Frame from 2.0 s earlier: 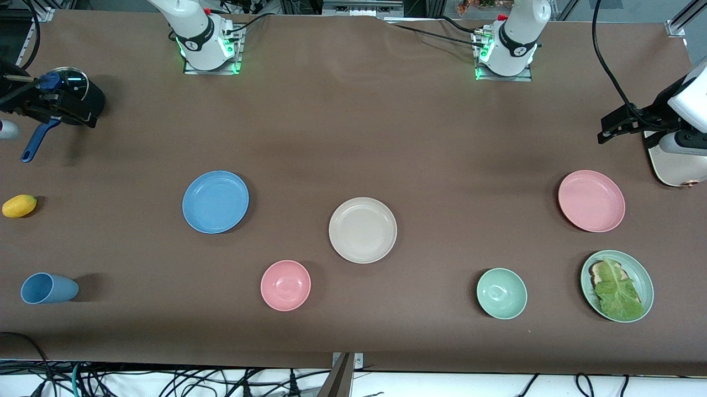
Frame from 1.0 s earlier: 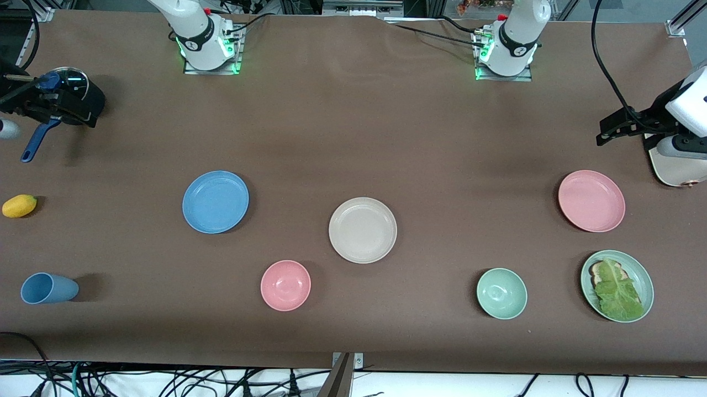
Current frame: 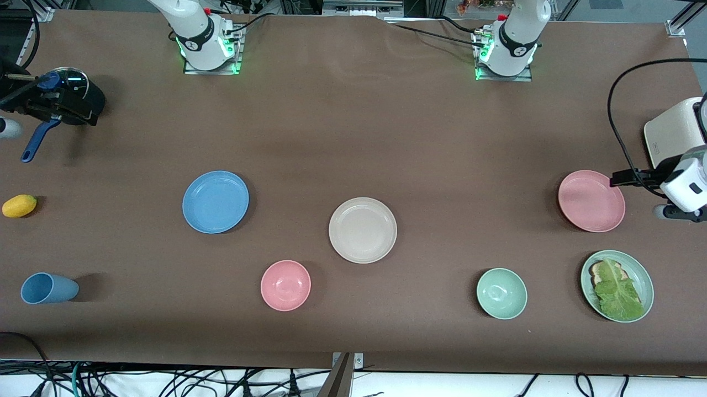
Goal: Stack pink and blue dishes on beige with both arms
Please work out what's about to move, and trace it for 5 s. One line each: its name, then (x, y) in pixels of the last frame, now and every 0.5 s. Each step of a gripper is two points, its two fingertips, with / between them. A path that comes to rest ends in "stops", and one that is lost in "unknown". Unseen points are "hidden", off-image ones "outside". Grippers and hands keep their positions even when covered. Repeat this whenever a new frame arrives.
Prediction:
robot's left gripper: (612, 183)/(649, 185) (624, 194)/(653, 199) (615, 196)/(637, 204) (618, 197)/(638, 206) (611, 199)/(628, 209) (618, 196)/(634, 206) (616, 196)/(631, 205) (611, 196)/(625, 205) (611, 200)/(618, 204) (608, 200)/(614, 204) (609, 202)/(610, 202)

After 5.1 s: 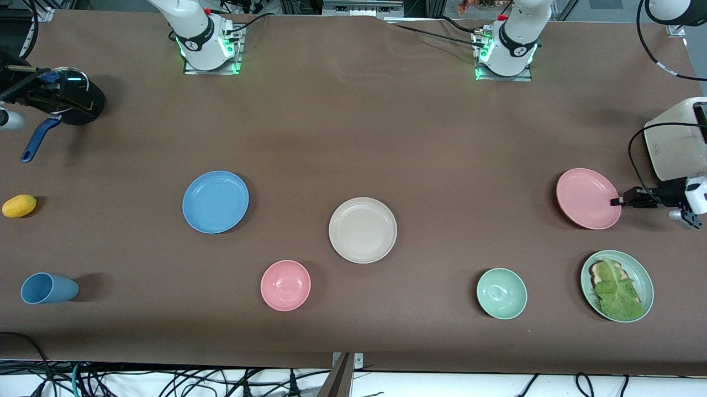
pink plate: (589, 198) (601, 202) (556, 212) (503, 222) (449, 230) (400, 230) (387, 230) (374, 229) (371, 227) (366, 226) (364, 229)
robot's left gripper: (612, 203)/(613, 204) (631, 208)/(632, 209) (592, 218)/(593, 219) (539, 221)/(540, 221) (479, 226)/(481, 226) (433, 226)/(435, 225) (413, 223)/(415, 223) (404, 222)/(406, 222) (399, 218)/(401, 218) (395, 217)/(397, 216) (392, 218)/(401, 217)

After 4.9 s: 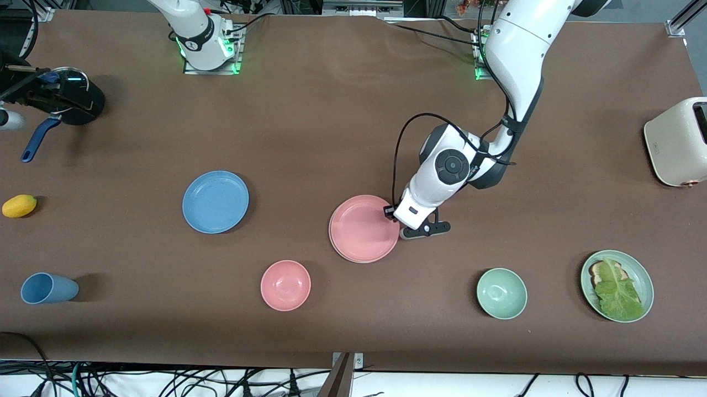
robot's left gripper: (394, 218)/(399, 217) (389, 223)/(409, 220) (407, 228)/(431, 225) (447, 235)/(475, 236) (493, 241)/(526, 245) (553, 240)/(586, 244) (576, 228)/(611, 233) (603, 196)/(645, 202) (599, 142)/(641, 150) (585, 128)/(625, 135) (576, 137)/(615, 139)
robot's right gripper: (53, 109)/(95, 113) (53, 109)/(95, 113) (57, 113)/(99, 117) (100, 157)/(136, 160) (136, 182)/(167, 185) (154, 191)/(179, 192) (162, 199)/(184, 200) (176, 202)/(189, 202) (183, 201)/(189, 202) (184, 205)/(185, 205) (191, 200)/(192, 200)

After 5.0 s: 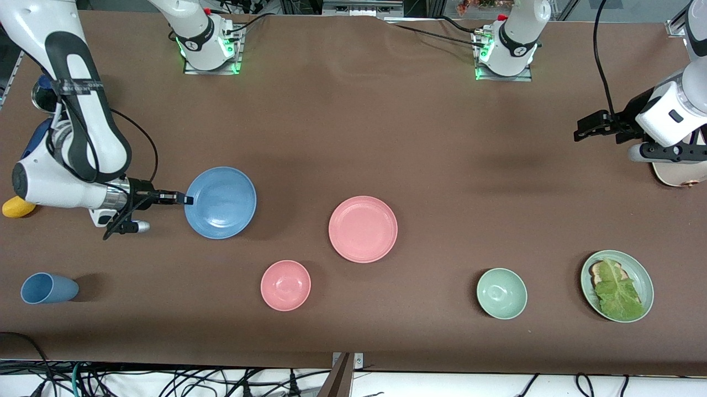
blue plate: (220, 202) (287, 199) (341, 215) (353, 224) (359, 226) stops
robot's left gripper: (576, 137)/(615, 139) (571, 136)/(611, 136) (573, 138)/(613, 140) (578, 147)/(618, 150) (585, 148)/(625, 152) (590, 152)/(632, 156) (589, 154)/(631, 159) stops
robot's right gripper: (190, 201)/(191, 201) (252, 195)/(253, 195) (307, 208)/(308, 208) (320, 222)/(321, 222) (323, 223)/(325, 223) (319, 224)/(330, 223) (253, 218)/(286, 221) (164, 190)/(202, 194) (78, 148)/(122, 151) (55, 121)/(98, 125) (56, 125)/(100, 127)

